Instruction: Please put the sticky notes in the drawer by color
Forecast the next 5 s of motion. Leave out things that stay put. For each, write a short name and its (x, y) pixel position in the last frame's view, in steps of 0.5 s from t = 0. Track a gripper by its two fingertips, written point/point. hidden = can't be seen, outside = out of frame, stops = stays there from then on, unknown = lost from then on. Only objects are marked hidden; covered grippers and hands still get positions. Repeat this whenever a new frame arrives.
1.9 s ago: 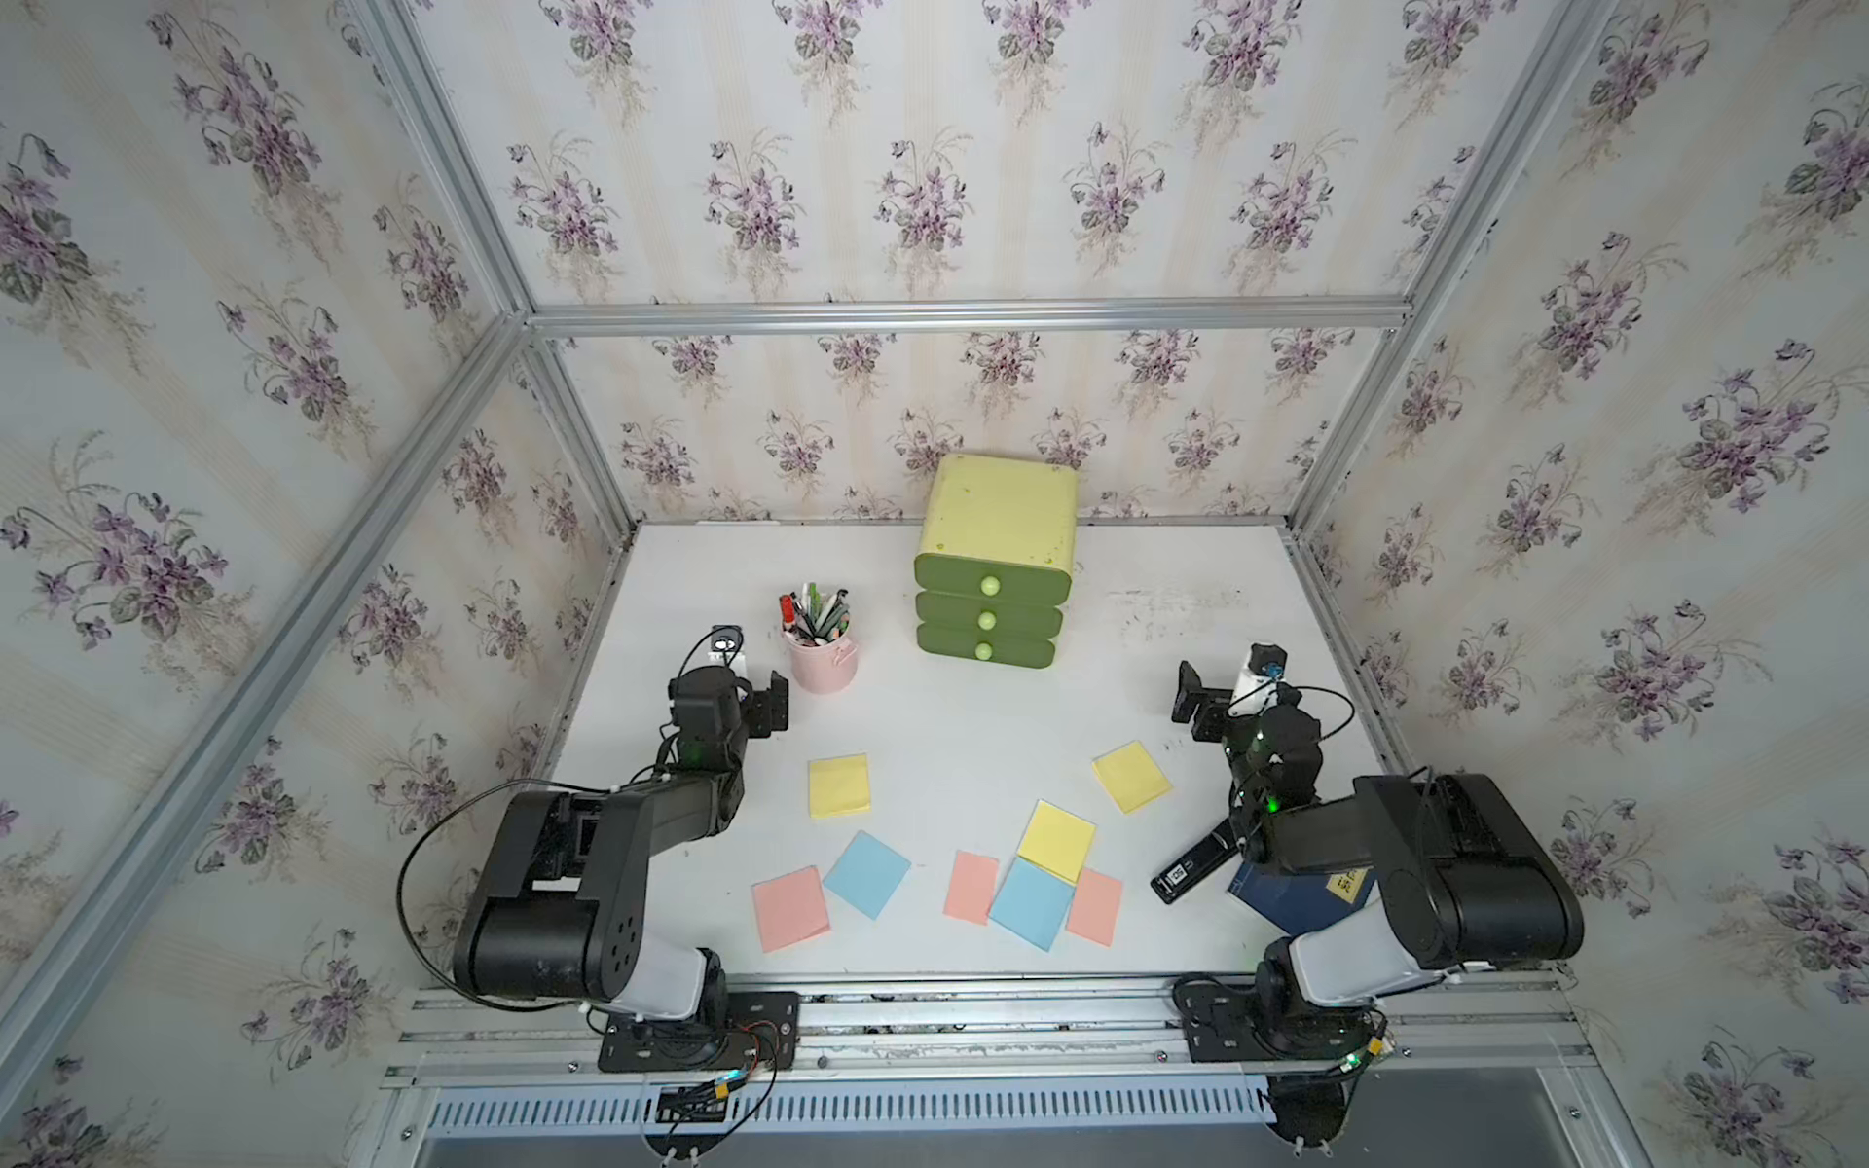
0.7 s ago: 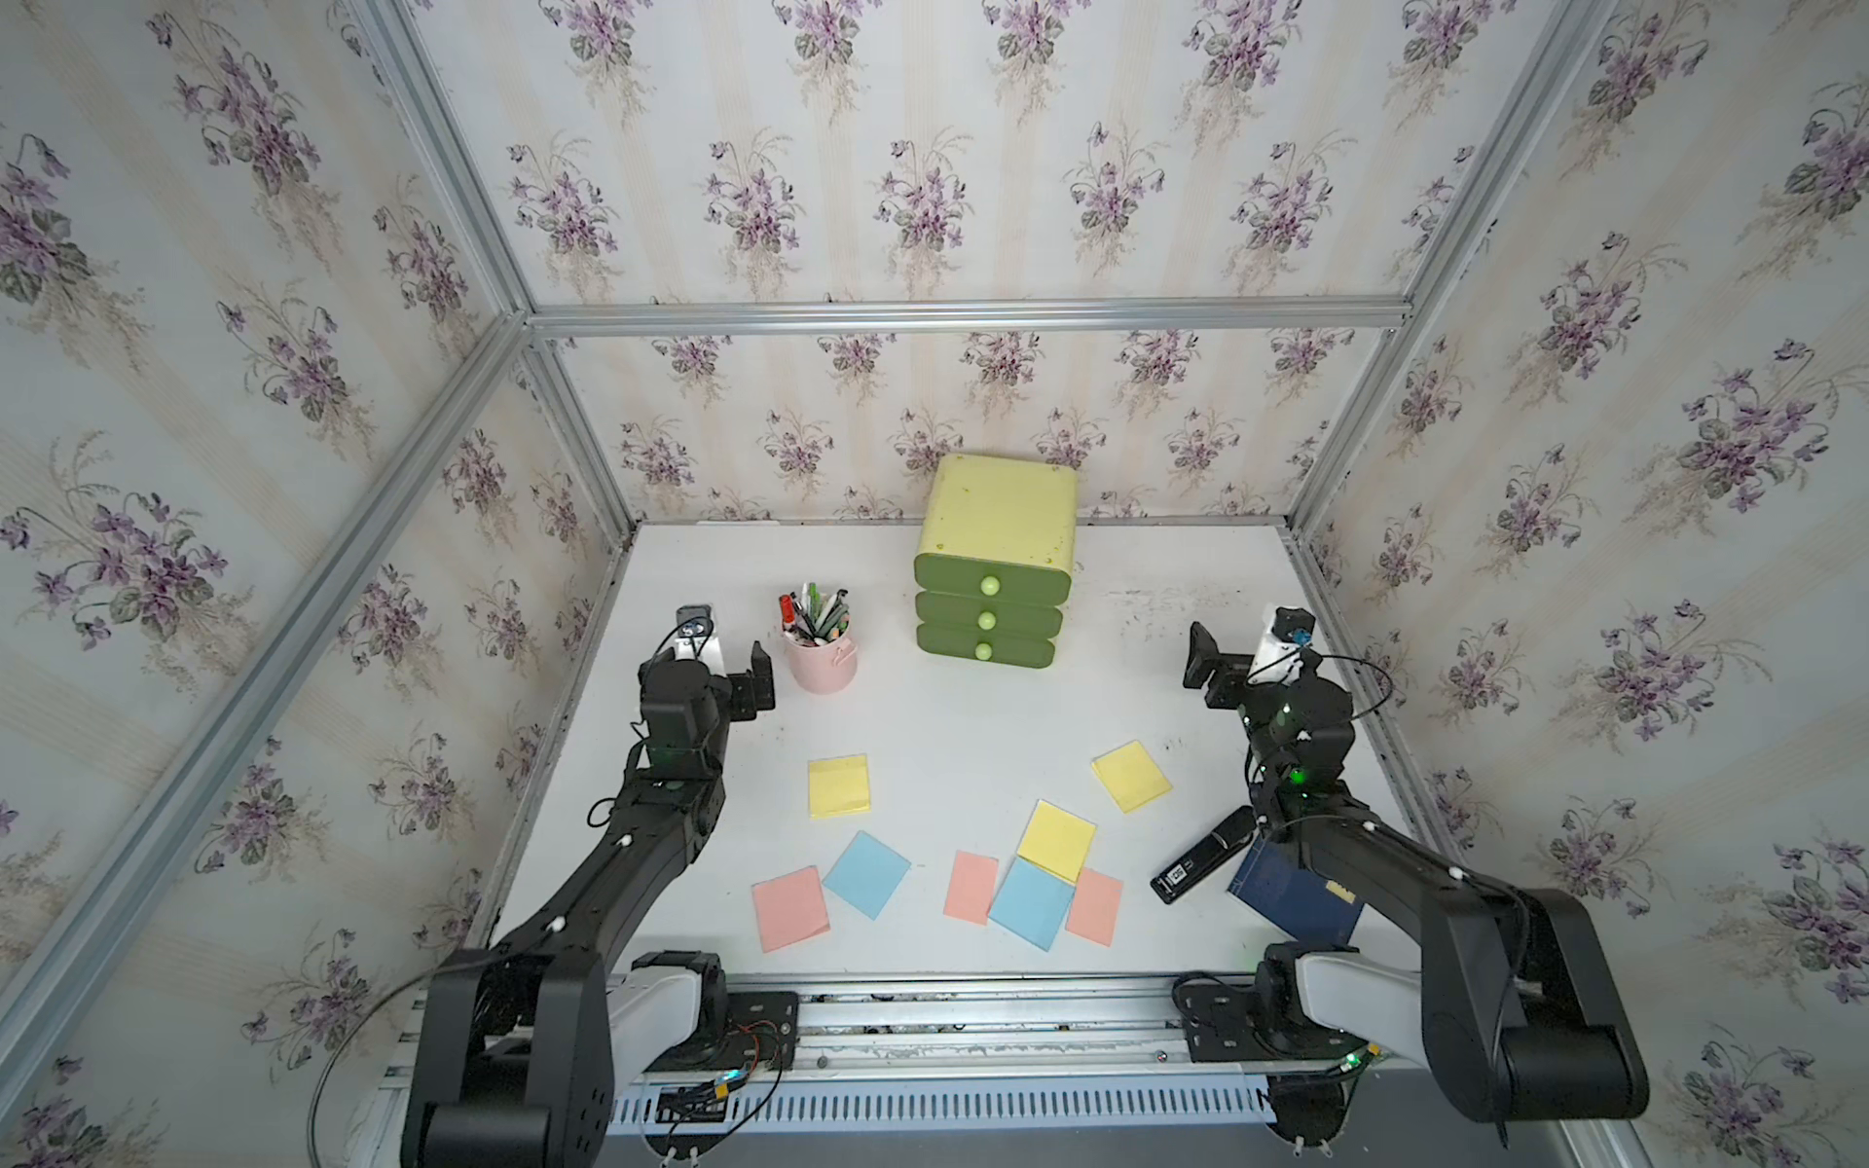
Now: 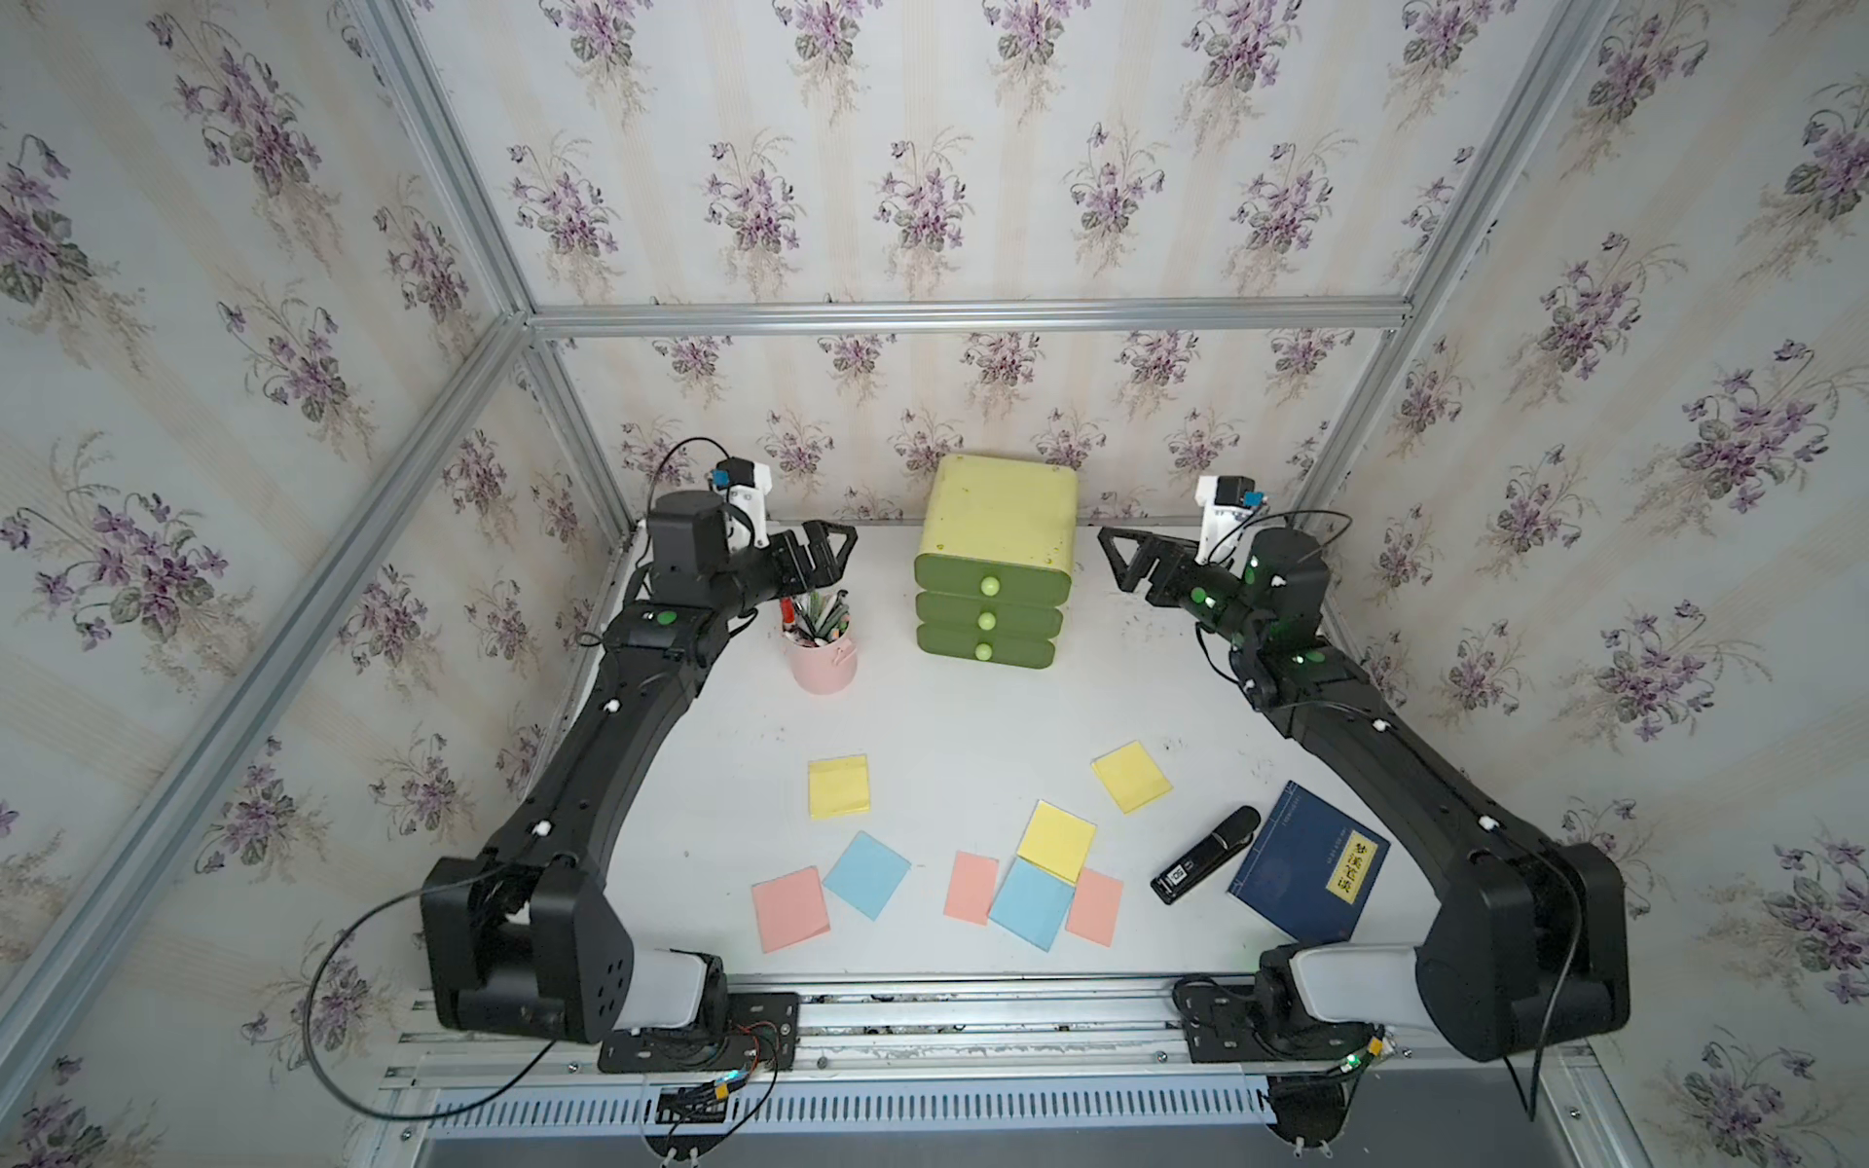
green drawer cabinet: (996, 558) (996, 558) (994, 558) (992, 560) (990, 579) (990, 594) stops
green drawer with round knob: (996, 540) (996, 540) (994, 540) (993, 542) (992, 563) (991, 580) stops
robot's left gripper: (796, 547)/(853, 533) (889, 522)/(930, 506) (930, 541)/(967, 527) (926, 546)/(962, 534) (925, 584)/(964, 573) (909, 585)/(955, 572) (900, 660)/(935, 632) (945, 700)/(963, 665) (961, 687)/(977, 654) (981, 660)/(993, 633) (991, 647)/(1000, 627)
robot's right gripper: (1106, 530)/(1154, 538) (1052, 517)/(1095, 530) (1035, 530)/(1072, 543) (1024, 535)/(1061, 544) (1030, 570)/(1068, 579) (1027, 580)/(1068, 590) (1027, 548)/(1074, 555) (1033, 532)/(1076, 539) (1030, 509)/(1067, 516) stops

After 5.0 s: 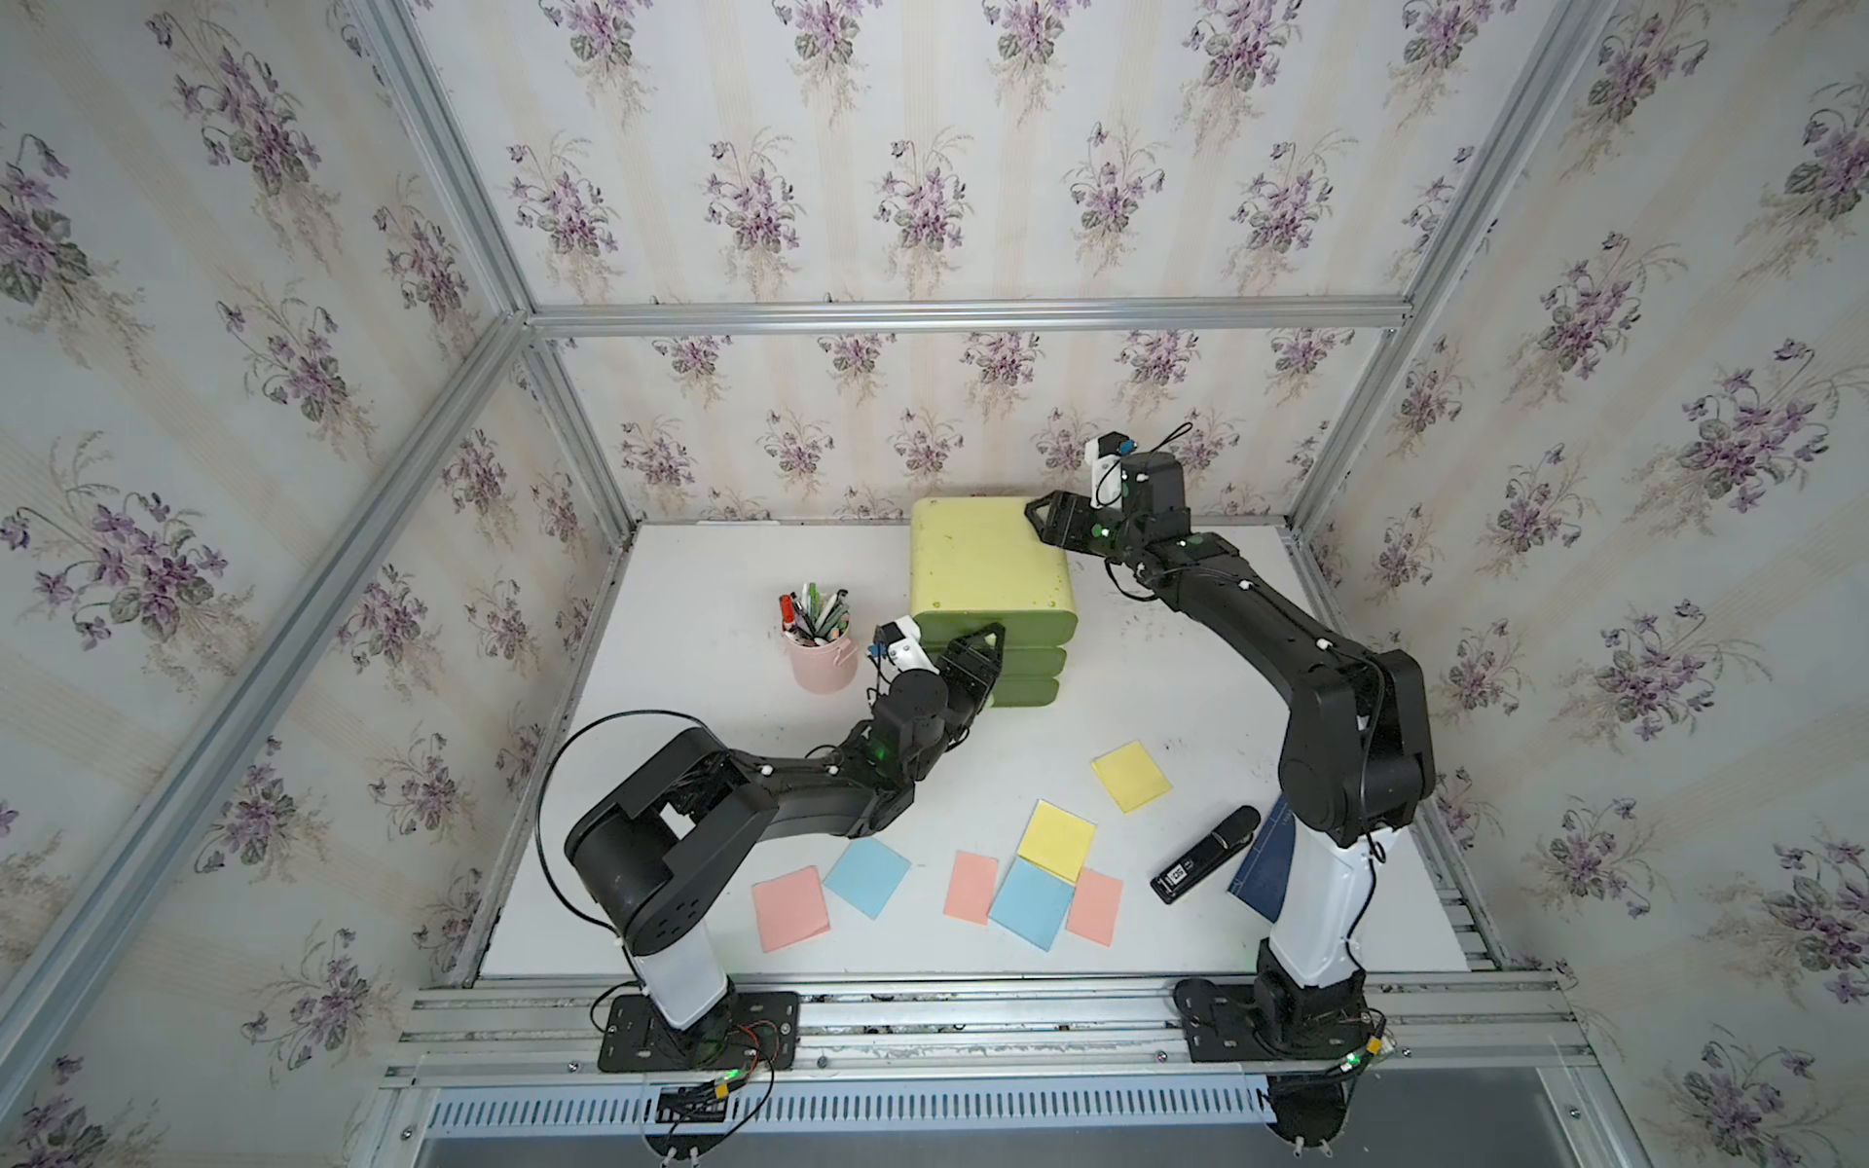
green drawer with round knob: (990, 587) (990, 585) (991, 598) (990, 630) (989, 648) stops
robot's left gripper: (991, 647)/(1000, 627) (991, 633)/(996, 625) (996, 653)/(1001, 645) (992, 690)/(997, 681) (989, 720)/(998, 706) (964, 732)/(988, 703) (863, 751)/(908, 728) (790, 777)/(869, 770) (804, 793)/(877, 788) (805, 803)/(877, 798) (800, 807)/(869, 805)
robot's right gripper: (1026, 514)/(1063, 522) (1027, 515)/(1063, 523) (1031, 514)/(1065, 526) (1030, 513)/(1064, 527) (1032, 512)/(1066, 527) (1038, 496)/(1079, 513) (1073, 526)/(1118, 538) (1112, 671)/(1158, 678) (1116, 691)/(1161, 695) (1085, 747)/(1111, 746) (1051, 774)/(1075, 766)

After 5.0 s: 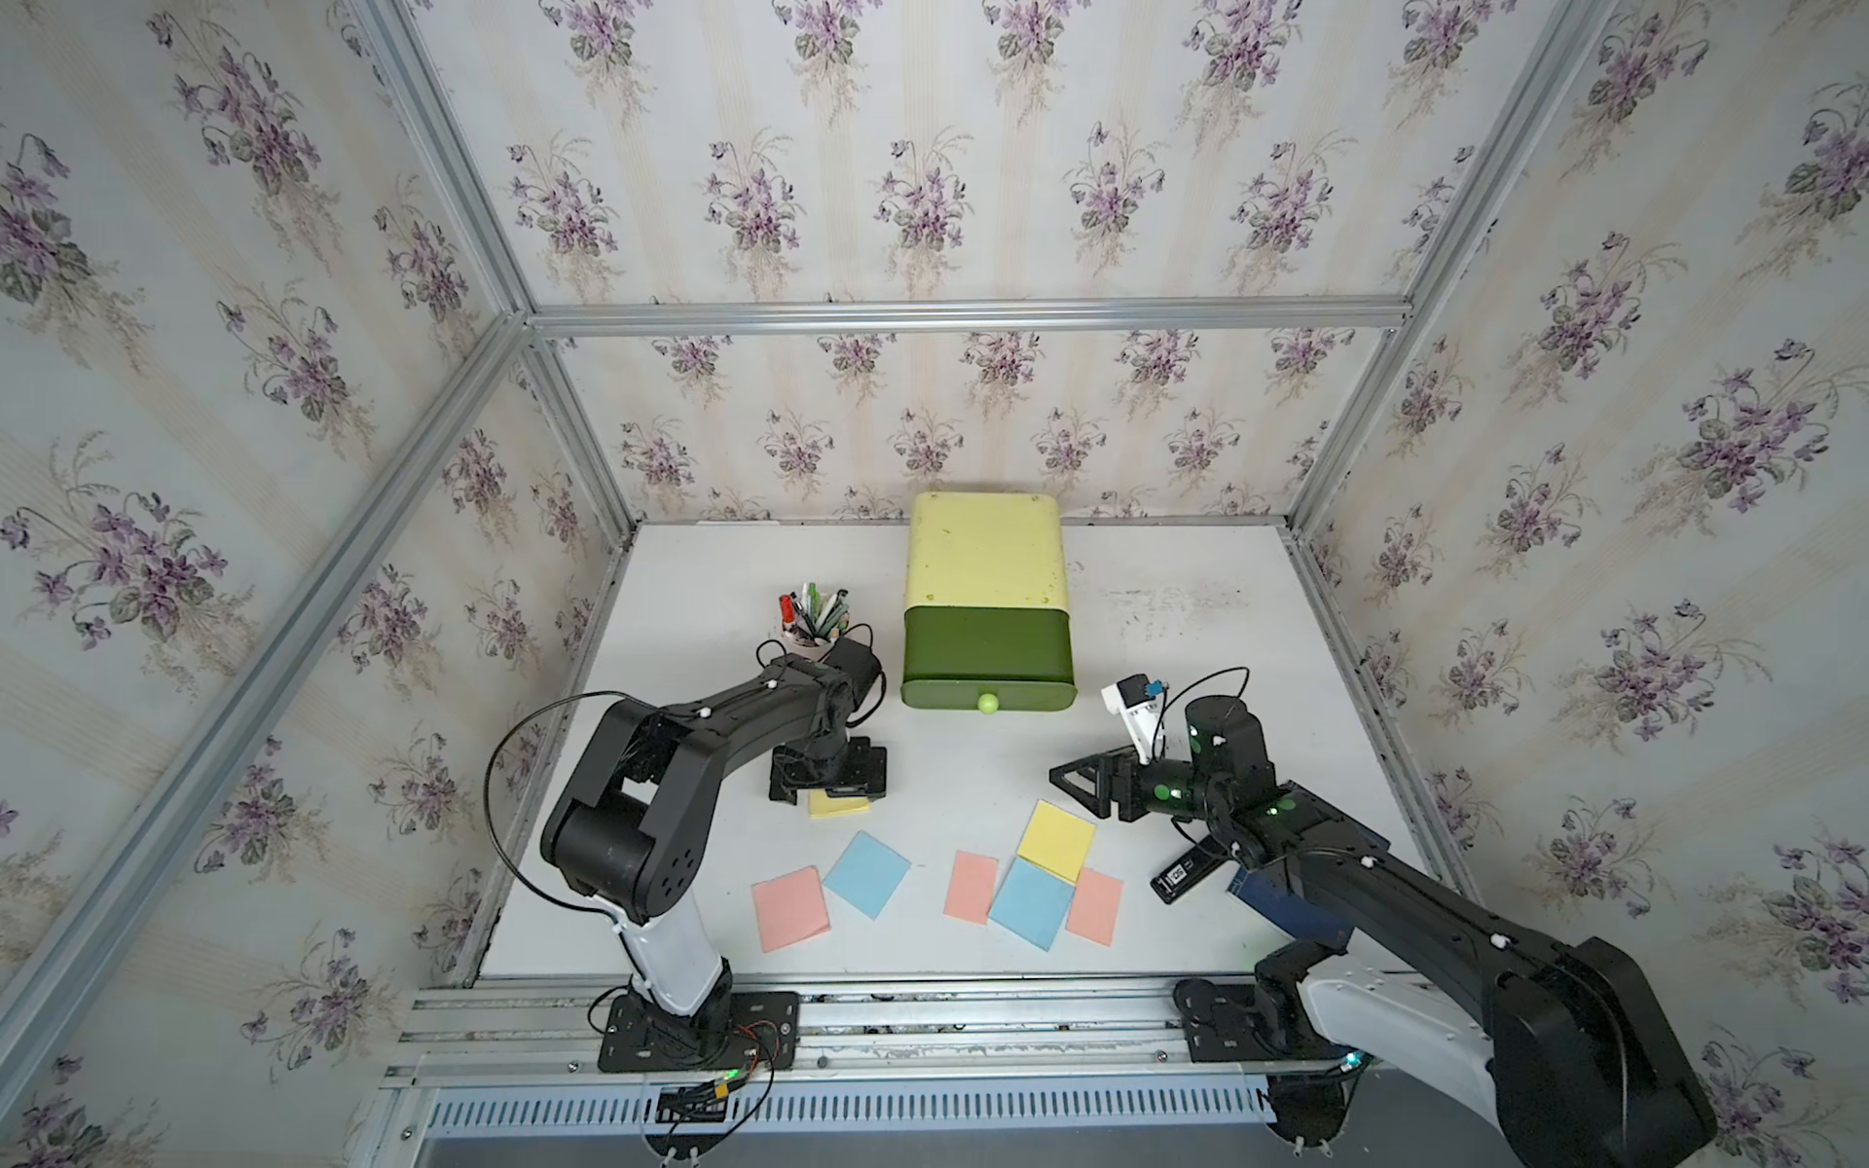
yellow sticky note pad: (838, 785) (830, 783) hidden (850, 666) (923, 630) (945, 645) (949, 653) stops
robot's left gripper: (800, 807)/(869, 805) (808, 809)/(854, 807) (820, 771)/(864, 766) (813, 711)/(863, 708) (893, 654)/(947, 662) (911, 652)/(967, 663) (910, 652)/(970, 663) (914, 646)/(982, 657) (909, 664)/(982, 668) (917, 708)/(977, 711) (914, 714)/(974, 723)
robot's right gripper: (1051, 774)/(1075, 766) (1048, 778)/(1073, 769) (1049, 767)/(1077, 759) (1059, 736)/(1089, 729) (1070, 732)/(1100, 727) (1079, 744)/(1111, 740) (1082, 746)/(1115, 741) (1085, 749)/(1120, 745) (1104, 714)/(1156, 724) (1109, 757)/(1167, 767) (1093, 776)/(1150, 781)

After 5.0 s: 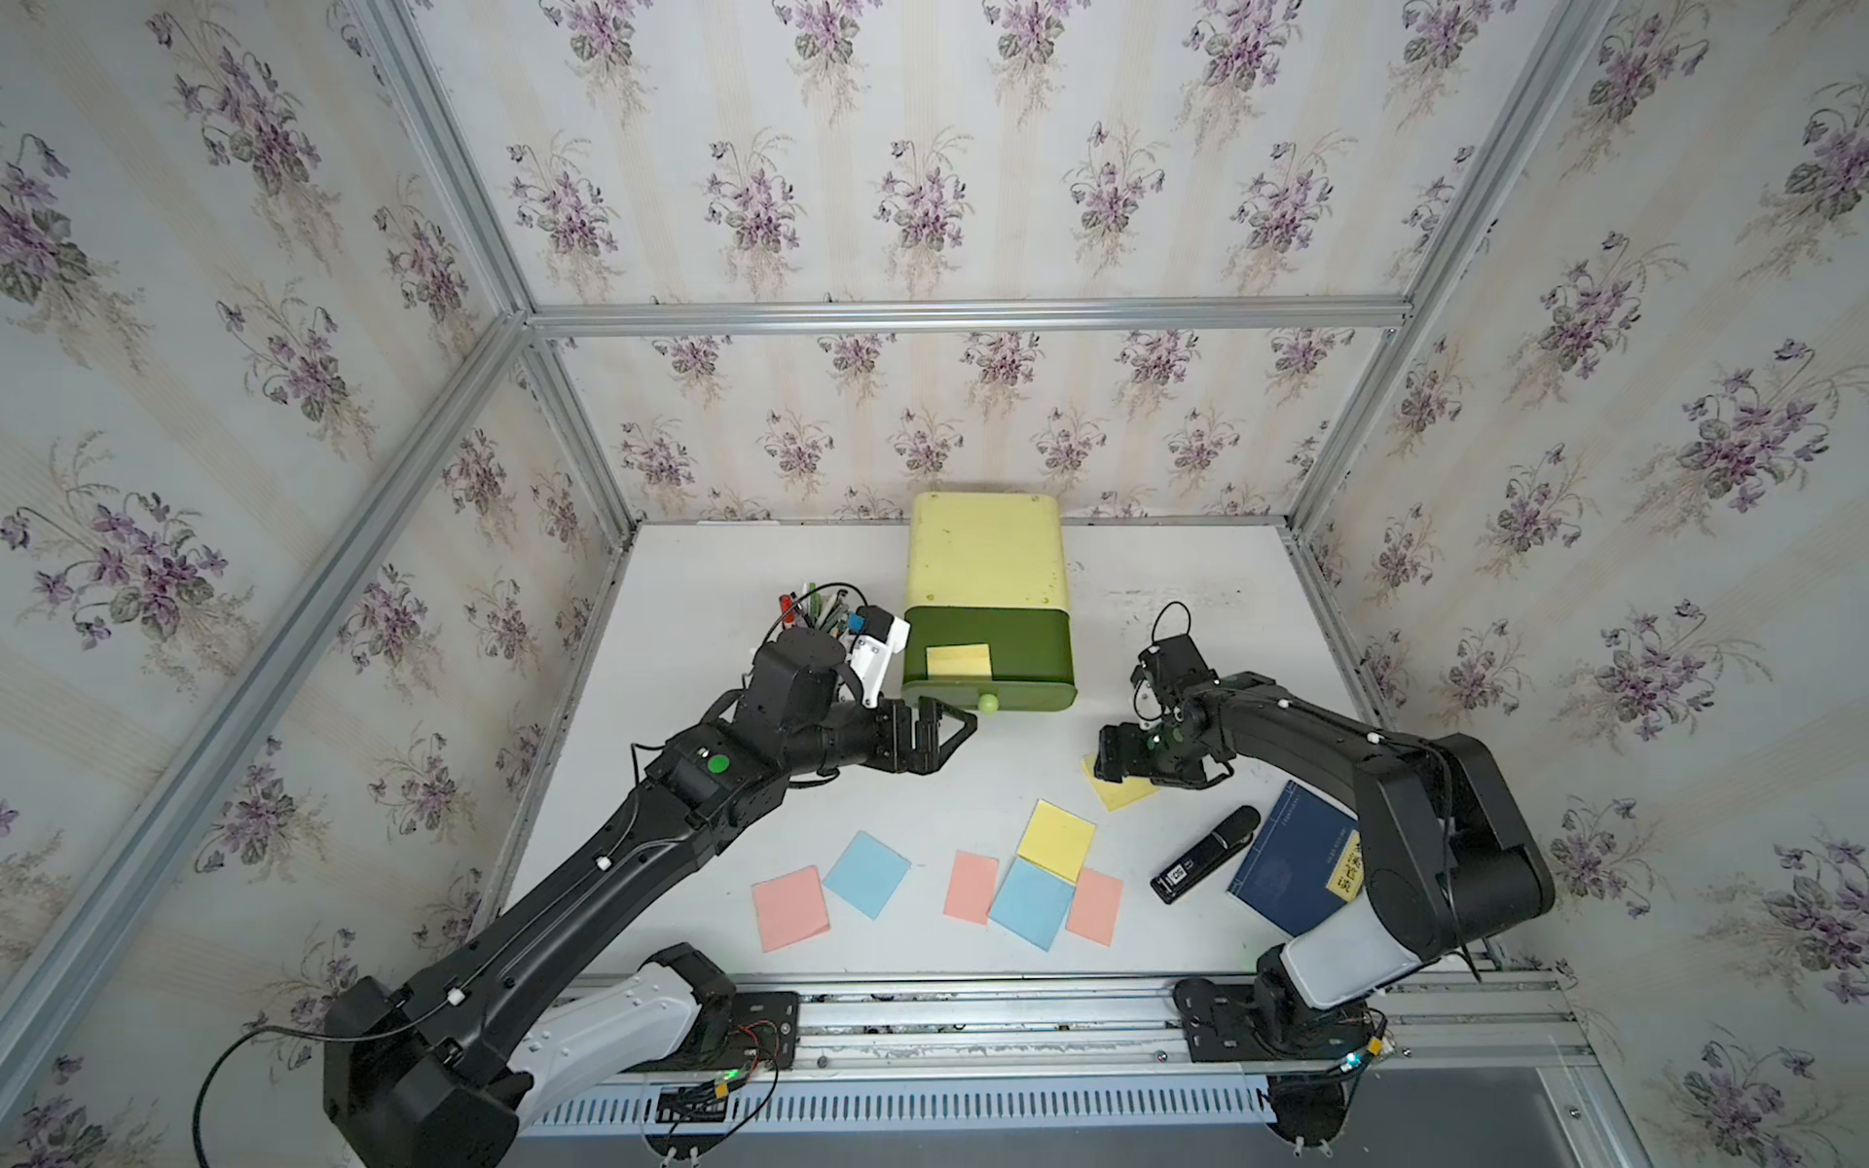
yellow sticky note pad: (1124, 774) (1113, 774) (1111, 772) (1110, 770) (1114, 765) (1119, 752) (1098, 705) (1041, 641) (1028, 651) stops
robot's left gripper: (914, 714)/(974, 722) (914, 725)/(973, 734) (909, 726)/(969, 735) (905, 733)/(964, 742) (904, 735)/(964, 743) (902, 739)/(962, 747) stops
robot's right gripper: (1096, 773)/(1153, 779) (1097, 793)/(1156, 792) (1077, 780)/(1145, 779) (1083, 785)/(1147, 781) (1089, 774)/(1134, 771) (1093, 760)/(1136, 760) (1102, 686)/(1150, 688) (1016, 640)/(1066, 636) (997, 654)/(1050, 651) stops

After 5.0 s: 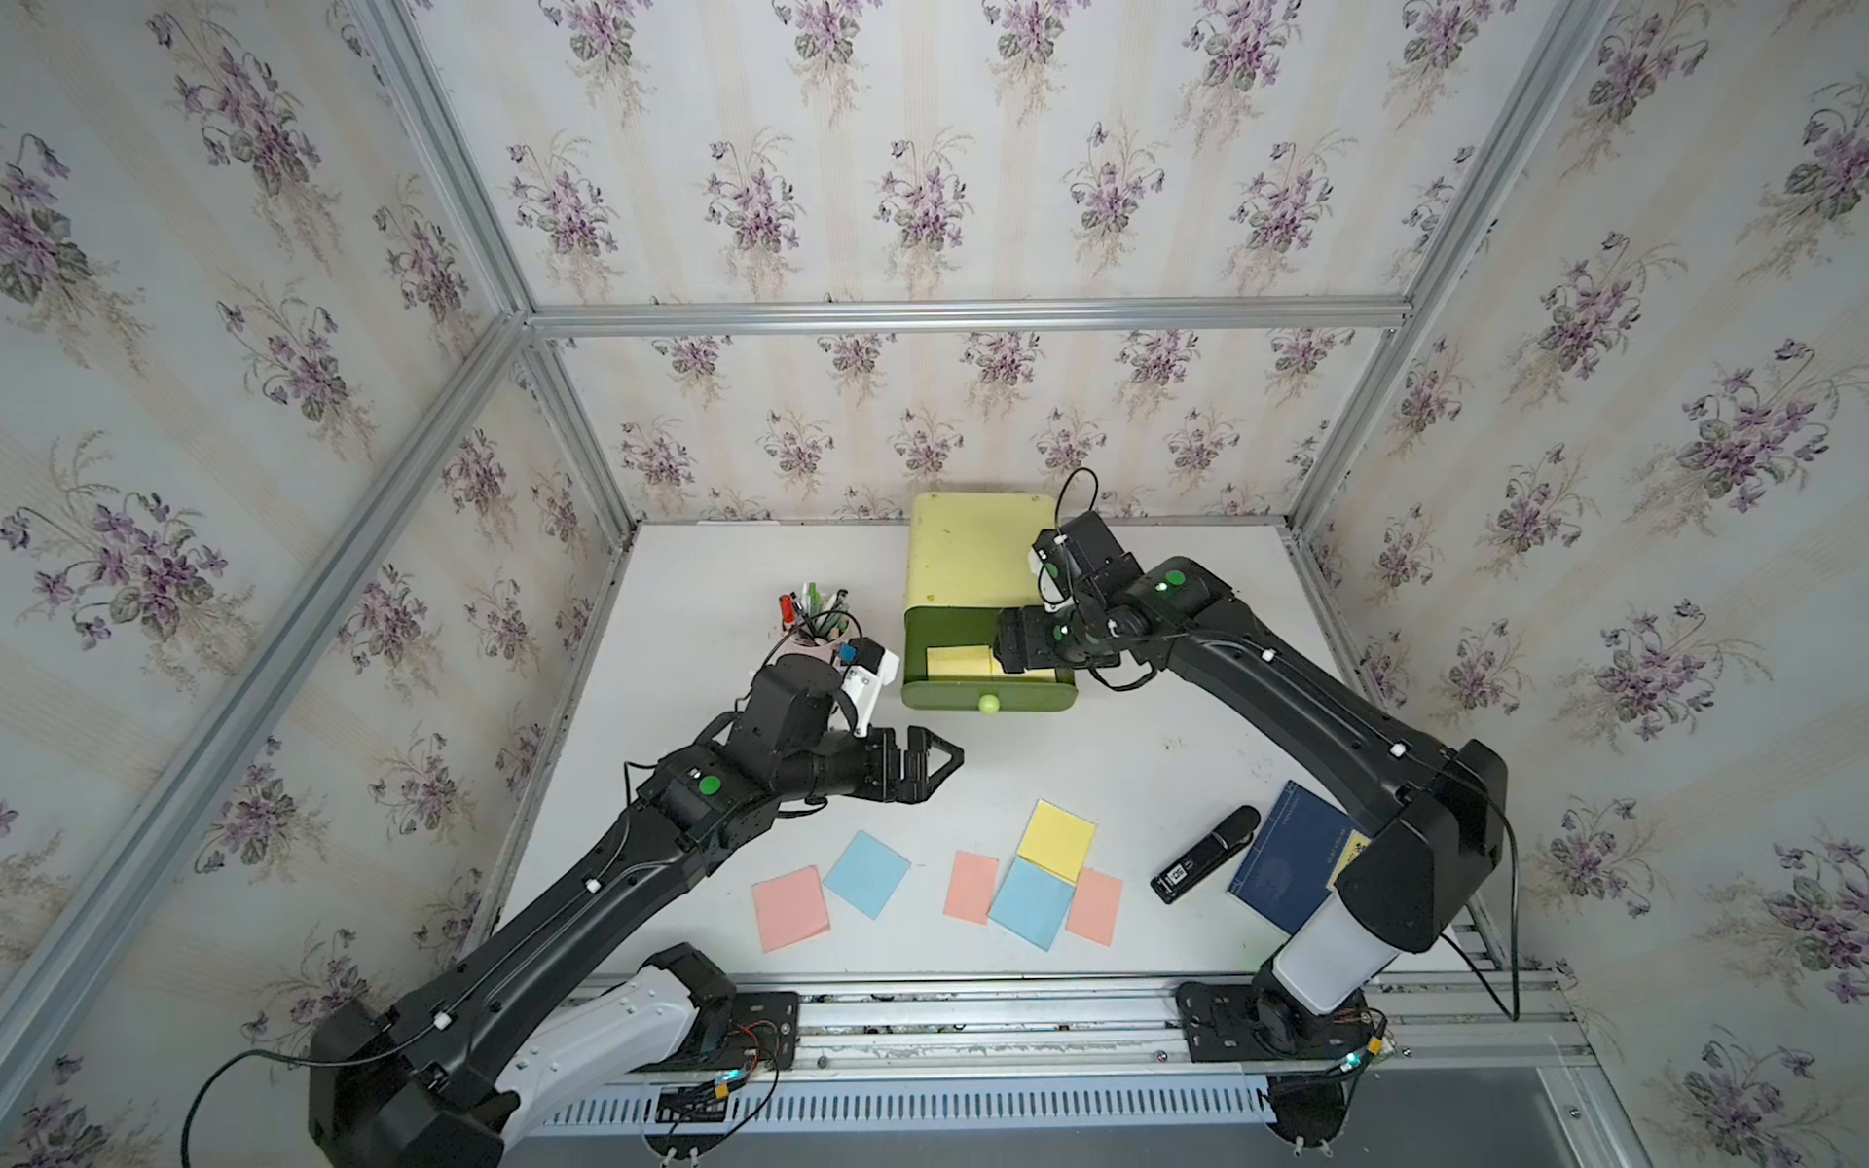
yellow sticky note pad: (1057, 841) (1057, 841) (1057, 841) (1057, 841) (1057, 841) (1057, 841) (1057, 841) (1056, 841) (1033, 841) (1016, 832) hidden
robot's left gripper: (901, 751)/(961, 756) (937, 792)/(999, 816) (1007, 808)/(1076, 850) (1029, 820)/(1093, 866) (1020, 817)/(1085, 858) (1031, 811)/(1090, 848) (1020, 822)/(1080, 856) (1023, 826)/(1063, 850) (981, 829)/(1020, 854) (990, 802)/(1031, 828) (1005, 740)/(1052, 765)
robot's right gripper: (997, 649)/(1063, 646) (1112, 690)/(1173, 696) (1132, 769)/(1179, 784) (1140, 758)/(1192, 774) (1140, 762)/(1191, 778) (1139, 764)/(1190, 780) (1139, 764)/(1191, 779) (1138, 762)/(1190, 777) (1133, 751)/(1182, 765) (1127, 744)/(1174, 757) (1118, 729)/(1159, 738)

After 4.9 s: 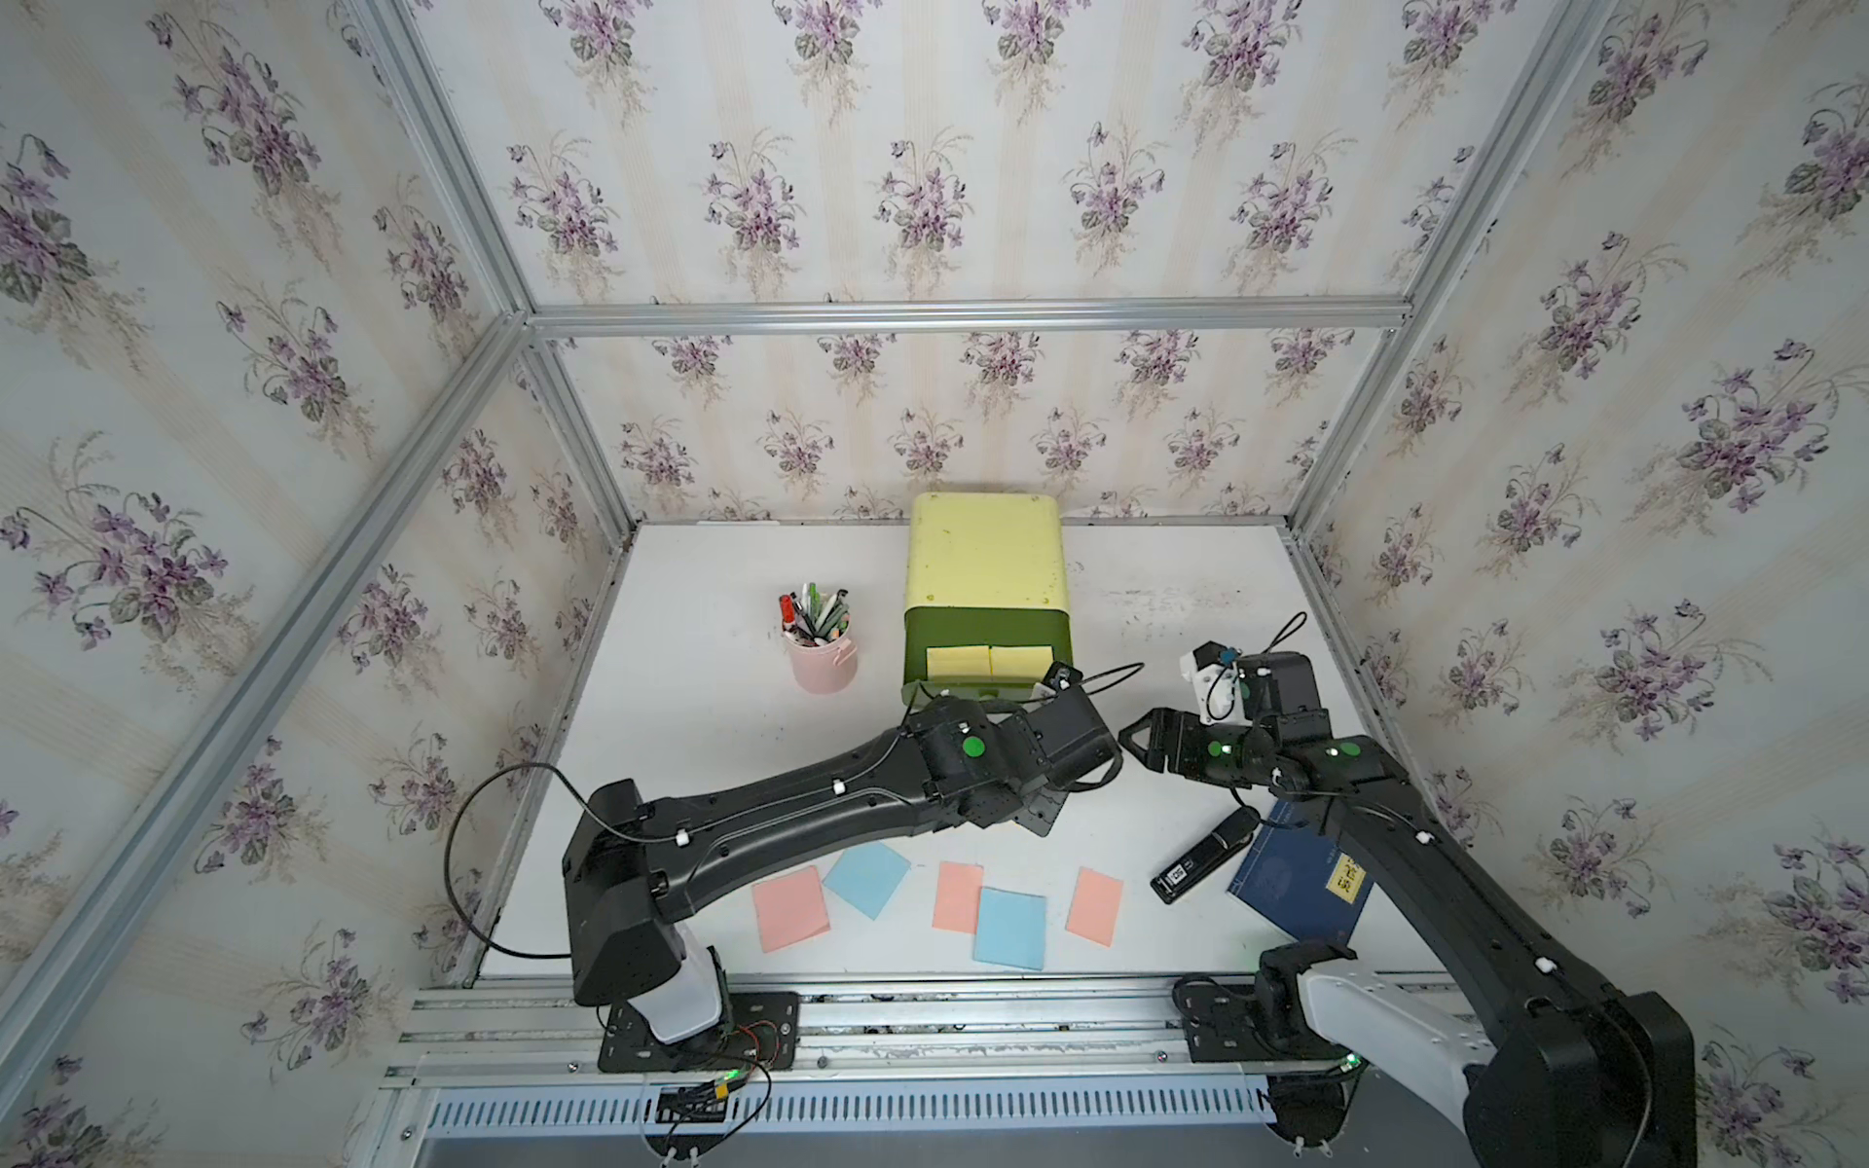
green drawer with round knob: (987, 648) (987, 648) (987, 648) (987, 648) (987, 647) (987, 639) (987, 631) (985, 607) (984, 588) stops
robot's left gripper: (1002, 760)/(1048, 785) (986, 645)/(1036, 664) (975, 630)/(1023, 644) (966, 628)/(1013, 640) (965, 624)/(1021, 637) (908, 592)/(975, 595) (907, 588)/(972, 590) (906, 589)/(970, 590) (888, 584)/(953, 583) (885, 644)/(932, 620) (945, 708)/(974, 674)
robot's right gripper: (1121, 736)/(1165, 748) (1113, 715)/(1151, 721) (1095, 724)/(1128, 720) (1073, 731)/(1105, 721) (1044, 736)/(1075, 725) (1007, 744)/(1040, 729) (988, 712)/(1026, 697) (964, 665)/(1007, 651) (953, 645)/(999, 632) (1002, 587)/(1046, 581) (1065, 570)/(1095, 577)

